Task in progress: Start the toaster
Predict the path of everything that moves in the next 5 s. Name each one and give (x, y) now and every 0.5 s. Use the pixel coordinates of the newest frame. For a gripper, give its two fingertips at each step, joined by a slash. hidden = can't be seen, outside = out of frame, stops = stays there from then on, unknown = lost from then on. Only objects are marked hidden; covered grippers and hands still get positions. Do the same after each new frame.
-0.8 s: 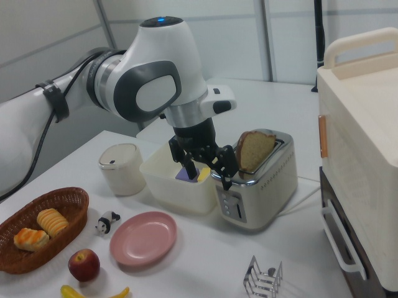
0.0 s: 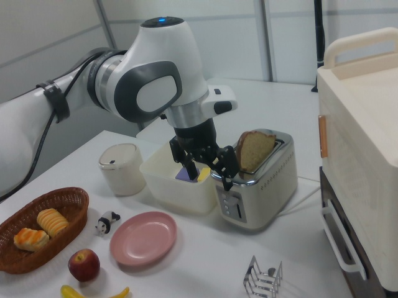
gray toaster lever: (231, 201) (231, 201) (231, 201) (231, 201) (231, 201) (232, 202) (232, 203) (233, 206) (234, 209) stops
gripper: (229, 188)/(197, 178) (221, 193)/(204, 188) (215, 200)/(215, 200) (223, 196)/(223, 196) (232, 196)/(232, 196) (231, 199)/(231, 198) (231, 206)/(231, 206) (234, 207)/(234, 207) (235, 212)/(235, 211) stops

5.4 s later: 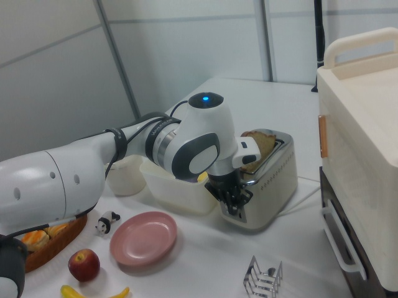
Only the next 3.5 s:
gray toaster lever: (234, 211) (236, 214) (236, 217) (237, 218) (235, 211) (232, 202) stops
gripper: (235, 213)/(234, 213) (234, 217)/(234, 217) (234, 221)/(234, 221) (235, 223)/(235, 222) (236, 222)/(235, 221) (233, 203)/(227, 201) (229, 186)/(198, 179) (226, 193)/(194, 185)

